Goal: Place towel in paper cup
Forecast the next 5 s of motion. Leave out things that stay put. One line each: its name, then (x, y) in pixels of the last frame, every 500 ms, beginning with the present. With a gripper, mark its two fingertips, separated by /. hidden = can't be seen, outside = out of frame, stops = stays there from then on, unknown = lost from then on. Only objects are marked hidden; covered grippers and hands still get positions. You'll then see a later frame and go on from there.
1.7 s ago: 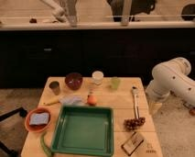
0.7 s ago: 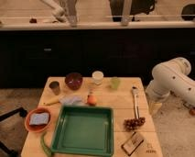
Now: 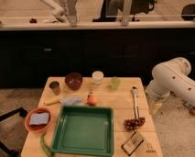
robot's right gripper: (151, 114)/(146, 92) (151, 114)/(146, 92) (151, 114)/(146, 92) (150, 116)/(143, 93) (148, 120)/(137, 97) (141, 123)/(128, 100) (132, 126)/(116, 105) (125, 127)/(108, 108) (124, 128)/(107, 108) (123, 131)/(106, 110) (116, 124)/(99, 105)

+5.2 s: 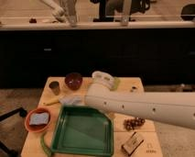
robot's right gripper: (112, 119)/(96, 101) (104, 112)/(88, 96) (95, 109)/(79, 95) (90, 108)/(73, 95) (90, 108)/(74, 95) (89, 109)/(73, 95) (81, 103)/(66, 90) (77, 101)/(64, 88) (72, 104)/(63, 91) (72, 103)/(63, 91) (77, 103)/(68, 90)

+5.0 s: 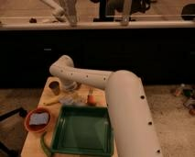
light blue towel: (72, 100) (72, 100) (72, 100) (72, 100) (72, 100) (72, 100) (72, 100) (72, 100) (72, 99) (71, 96) (70, 94)
robot's right gripper: (77, 103)/(68, 90) (79, 104)/(70, 91) (77, 102)/(69, 90) (77, 104)/(68, 92) (77, 105)/(68, 93) (78, 106)/(70, 95) (76, 102)/(73, 98) (74, 98)/(74, 98) (74, 95)/(73, 94) (74, 91)/(73, 90) (74, 90)/(73, 89)

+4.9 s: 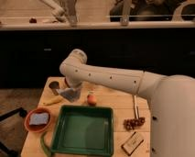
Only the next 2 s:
light blue towel: (70, 94) (70, 94) (70, 94) (72, 88) (73, 85)
robot's right gripper: (74, 90)/(73, 89) (74, 90)/(73, 89) (74, 89)/(73, 88) (73, 83)/(72, 82) (75, 78)/(74, 77)

